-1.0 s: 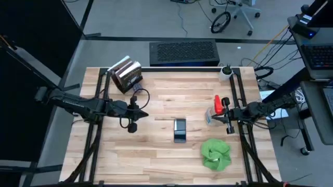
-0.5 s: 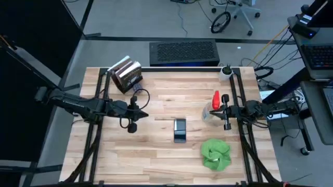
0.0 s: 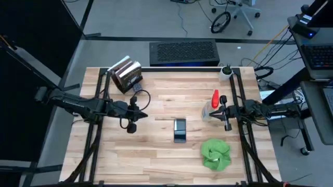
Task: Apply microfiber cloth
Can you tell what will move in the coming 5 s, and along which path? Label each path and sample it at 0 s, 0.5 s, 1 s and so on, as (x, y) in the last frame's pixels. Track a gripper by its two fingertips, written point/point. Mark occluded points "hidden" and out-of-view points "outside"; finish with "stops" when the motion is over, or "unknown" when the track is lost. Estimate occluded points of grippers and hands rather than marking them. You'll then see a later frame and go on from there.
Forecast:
left gripper: (148, 116)/(148, 115) (147, 117)/(147, 116) (141, 119)/(141, 118) (136, 120)/(136, 119) (133, 117)/(133, 116) (131, 114)/(131, 113) stops

